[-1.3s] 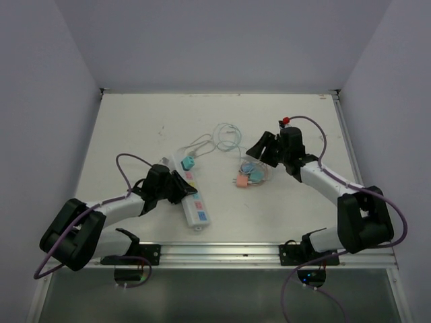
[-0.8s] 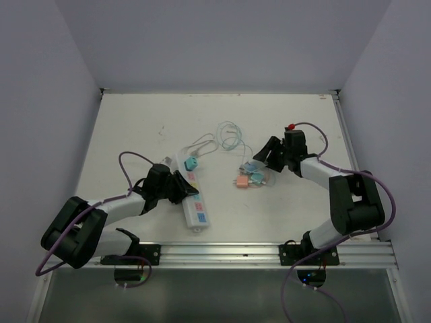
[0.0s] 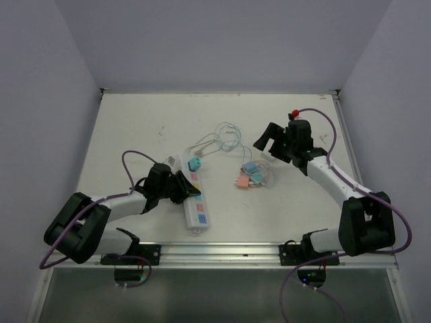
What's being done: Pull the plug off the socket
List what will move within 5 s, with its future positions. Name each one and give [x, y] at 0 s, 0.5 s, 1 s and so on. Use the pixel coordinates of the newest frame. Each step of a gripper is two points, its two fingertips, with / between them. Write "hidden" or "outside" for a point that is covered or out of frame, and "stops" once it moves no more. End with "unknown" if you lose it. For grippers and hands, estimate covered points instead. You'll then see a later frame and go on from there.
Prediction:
white power strip with coloured sockets: [194, 191] [194, 191] [194, 191] [194, 191] [194, 193] [191, 192] [191, 191] [189, 190] [187, 189] [174, 183] [139, 182]
teal plug adapter: [195, 164] [195, 164] [195, 164] [195, 164] [197, 164] [206, 156] [244, 150] [258, 160] [267, 163] [270, 162] [271, 161]
robot's left gripper: [195, 196]/[200, 193] [195, 196]/[200, 193] [195, 196]/[200, 193] [195, 196]/[200, 193] [195, 199]/[200, 195] [191, 197]/[195, 193] [190, 196]/[195, 192] [189, 195]/[194, 191] [188, 194]/[192, 190] [177, 187]/[181, 182] [139, 182]/[141, 176]
robot's right gripper: [254, 145]/[272, 153] [210, 155]/[227, 160] [192, 160]/[206, 164] [192, 167]/[197, 168] [195, 169]/[200, 170] [200, 159]/[204, 160] [240, 148]/[245, 151] [253, 162]/[258, 164] [255, 163]/[271, 171] [267, 155]/[288, 161] [270, 157]/[291, 162]

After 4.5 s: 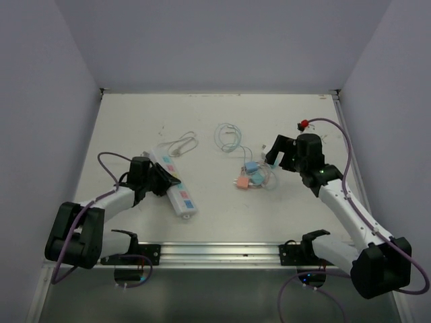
white power strip with coloured sockets: [173, 182] [137, 182] [123, 186] stops
robot's left gripper: [175, 186]/[179, 181] [136, 183]/[138, 177] [121, 193]/[127, 177] [111, 200]/[121, 179] [97, 159]/[118, 143] [86, 143]/[115, 133] [91, 146]/[121, 141] [73, 149]/[105, 145] [69, 169]/[100, 165] [53, 174]/[84, 166] [44, 176]/[74, 166]
robot's right gripper: [267, 155]/[288, 161] [270, 157]/[291, 162] [270, 157]/[291, 162] [272, 153]/[294, 158] [289, 147]/[314, 151] [340, 151]/[373, 156] [357, 169]/[391, 173] [357, 169]/[392, 173] [355, 176]/[390, 179] [350, 176]/[384, 179] [345, 174]/[379, 177]

